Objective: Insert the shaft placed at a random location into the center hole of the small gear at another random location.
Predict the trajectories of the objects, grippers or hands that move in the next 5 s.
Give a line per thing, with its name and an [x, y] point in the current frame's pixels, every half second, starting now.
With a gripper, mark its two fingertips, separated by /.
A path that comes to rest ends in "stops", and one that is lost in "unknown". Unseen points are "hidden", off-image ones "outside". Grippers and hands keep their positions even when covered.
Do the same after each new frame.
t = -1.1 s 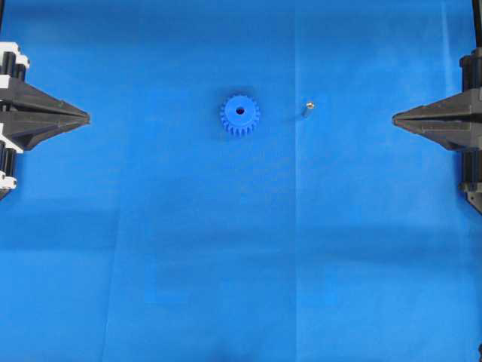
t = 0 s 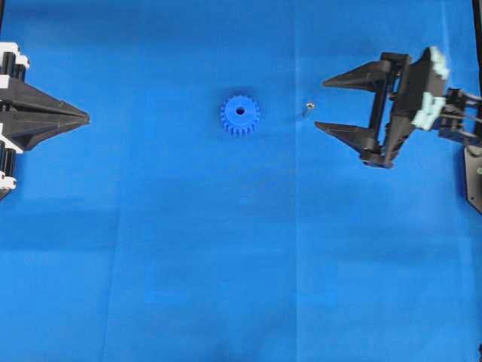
small metal shaft: [309, 109] [309, 109] [309, 109] [309, 102] [308, 97] [293, 96] [248, 97] [245, 101] [242, 104] [240, 107] [240, 108]
robot's right gripper: [314, 125]/[323, 87] [296, 126]/[309, 94] [299, 115]/[308, 95] [303, 108]/[305, 104] [301, 99]/[303, 95] [286, 99]/[288, 95] [240, 99]/[242, 95] [230, 102]/[232, 98] [231, 108]/[232, 104] stops

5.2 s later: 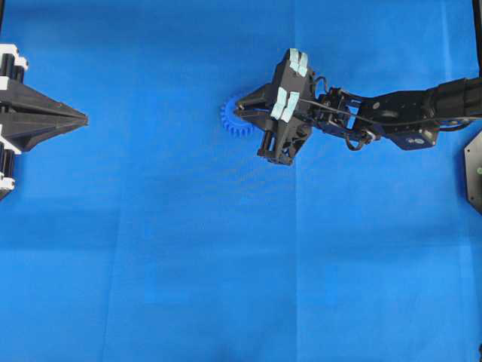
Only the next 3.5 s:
robot's right gripper: [231, 112]/[233, 108] [227, 121]/[236, 97] [222, 125]/[236, 89] [220, 112]/[235, 73] [249, 114]/[263, 74] [308, 123]/[319, 82] [315, 125]/[325, 83] [315, 125]/[325, 83]

